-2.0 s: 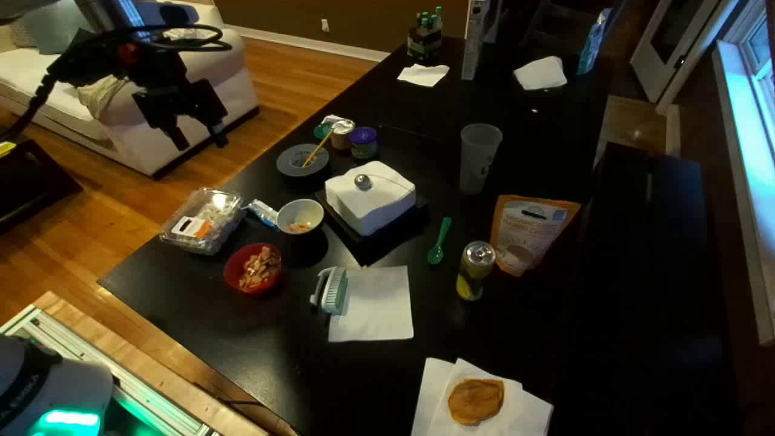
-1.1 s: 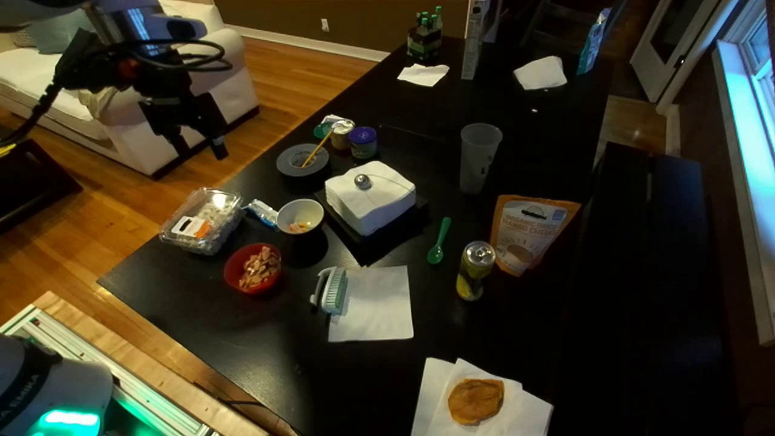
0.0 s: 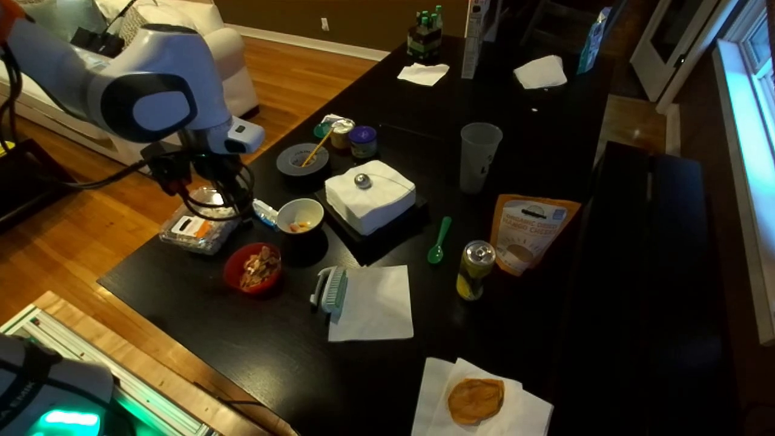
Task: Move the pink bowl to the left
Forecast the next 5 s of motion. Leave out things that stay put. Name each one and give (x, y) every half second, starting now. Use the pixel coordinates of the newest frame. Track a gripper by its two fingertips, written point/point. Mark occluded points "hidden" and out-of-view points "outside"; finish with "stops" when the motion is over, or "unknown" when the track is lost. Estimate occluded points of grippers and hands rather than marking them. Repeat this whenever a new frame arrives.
pinkish-red bowl of cereal: (253, 269) (253, 269) (253, 269) (253, 269) (253, 269) (253, 269) (253, 269) (250, 263) (234, 252) (213, 241) (212, 230)
gripper: (249, 227)/(232, 207) (250, 228)/(237, 206) (247, 243)/(241, 219) (244, 252)/(241, 238) (249, 251)/(247, 241) (251, 252)/(250, 245) (252, 250)/(252, 249) (250, 244)/(249, 243) (232, 239)/(232, 239) (204, 227)/(204, 226) (202, 217)/(201, 217)

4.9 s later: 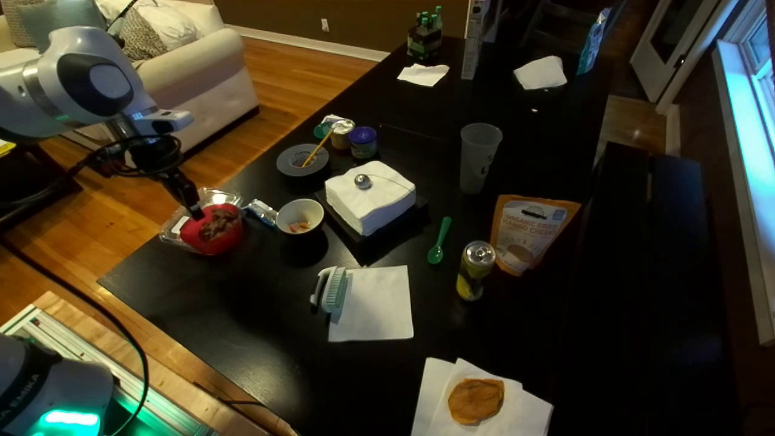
pinkish-red bowl of cereal: (212, 230) (212, 226) (210, 188) (214, 163) (226, 158) (241, 165) (250, 175) (253, 178) stops
gripper: (201, 217)/(201, 217) (202, 216)/(201, 216) (195, 188)/(194, 188) (195, 161)/(194, 161) (207, 160)/(206, 160) (223, 168)/(222, 168) (232, 177)/(231, 177) (237, 180)/(236, 181) (240, 179)/(234, 182) (239, 164)/(218, 171) (218, 154)/(188, 158)

